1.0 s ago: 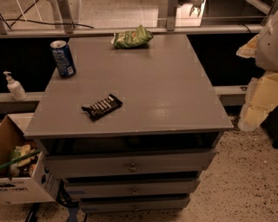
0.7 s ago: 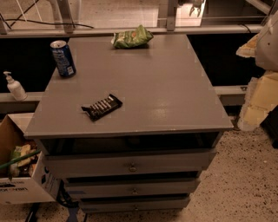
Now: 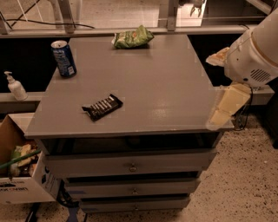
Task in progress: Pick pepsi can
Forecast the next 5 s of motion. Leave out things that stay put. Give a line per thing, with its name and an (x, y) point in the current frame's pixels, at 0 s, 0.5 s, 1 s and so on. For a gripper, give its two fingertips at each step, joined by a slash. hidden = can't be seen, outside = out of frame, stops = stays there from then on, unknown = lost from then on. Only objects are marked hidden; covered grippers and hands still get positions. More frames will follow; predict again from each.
robot gripper: (211, 127)/(207, 60) (182, 120)/(184, 63) (157, 113)/(166, 63) (156, 113)/(165, 62) (149, 104)/(160, 56) (134, 91)/(147, 47) (118, 82)/(135, 44) (109, 84)/(127, 46) (100, 85)/(118, 48) (89, 85)/(108, 49) (74, 82)/(94, 49)

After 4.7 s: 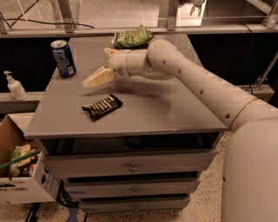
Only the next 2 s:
robot gripper: (85, 84)/(104, 49) (69, 82)/(89, 49) (55, 78)/(76, 50) (47, 73)/(65, 51) (48, 68)/(60, 53)

